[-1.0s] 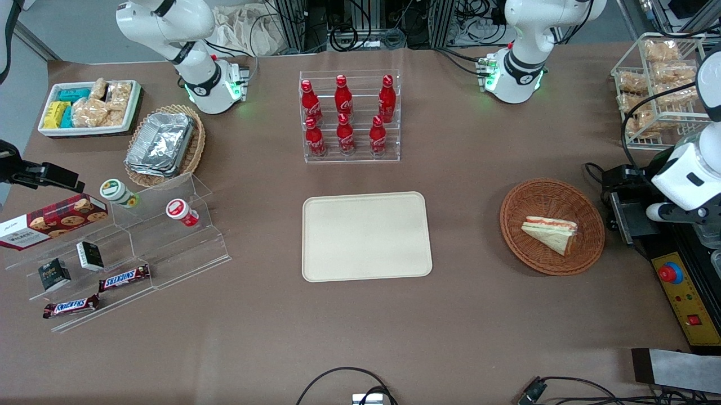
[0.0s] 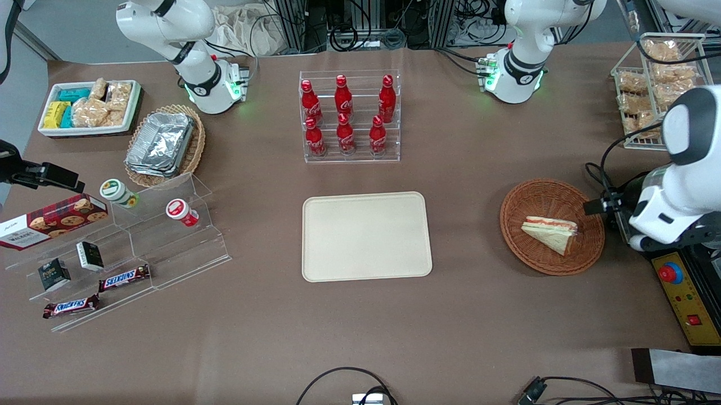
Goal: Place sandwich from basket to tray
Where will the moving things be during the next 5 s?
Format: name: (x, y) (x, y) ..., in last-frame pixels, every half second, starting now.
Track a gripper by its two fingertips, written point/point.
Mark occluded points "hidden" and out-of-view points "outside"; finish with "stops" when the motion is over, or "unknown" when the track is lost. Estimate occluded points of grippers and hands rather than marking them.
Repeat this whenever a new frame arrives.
wrapped triangular sandwich: (551, 233) (551, 233) (551, 233) (550, 233) (545, 232) (546, 229) (541, 222) (504, 223) hidden (412, 240) (412, 240)
gripper: (587, 210)/(626, 203) (576, 232)/(603, 213) (568, 238)/(587, 214) (562, 240)/(580, 216) (554, 241)/(565, 227) (554, 240)/(560, 232) (560, 231)/(566, 226) (474, 229)/(482, 227) (415, 238)/(422, 238) (407, 242)/(414, 241) (397, 241)/(425, 241)

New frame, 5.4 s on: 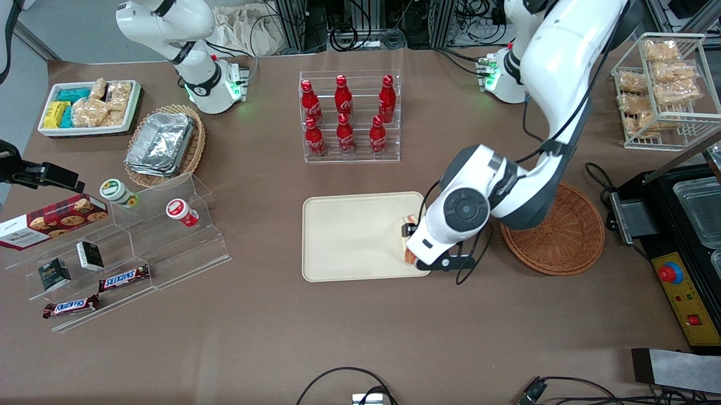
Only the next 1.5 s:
gripper: (413, 234)/(447, 232) (448, 204)/(484, 200) (507, 190)/(545, 187) (557, 185)/(598, 183)

